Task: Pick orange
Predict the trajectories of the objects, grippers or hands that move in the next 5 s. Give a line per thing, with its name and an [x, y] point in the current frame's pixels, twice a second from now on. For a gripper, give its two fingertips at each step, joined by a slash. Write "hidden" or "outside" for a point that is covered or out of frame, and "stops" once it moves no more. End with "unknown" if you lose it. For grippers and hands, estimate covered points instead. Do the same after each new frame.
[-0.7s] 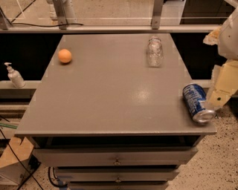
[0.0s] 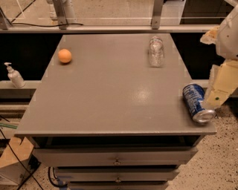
robot gripper: [205, 106]/[201, 40] [183, 94]/[179, 29] [165, 85]/[162, 21] [153, 79]/[150, 18] [137, 79]/[140, 22] [115, 72]/[125, 24] [100, 68]/[112, 27] [88, 68]/[98, 31] [76, 71]/[85, 36] [66, 73]/[76, 41] [59, 72]/[72, 41]

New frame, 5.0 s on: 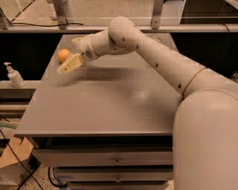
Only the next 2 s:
robot gripper: [59, 72]/[72, 41] [55, 70]/[72, 41] [53, 66]/[66, 45] [53, 62]/[62, 48] [57, 57]/[63, 48]

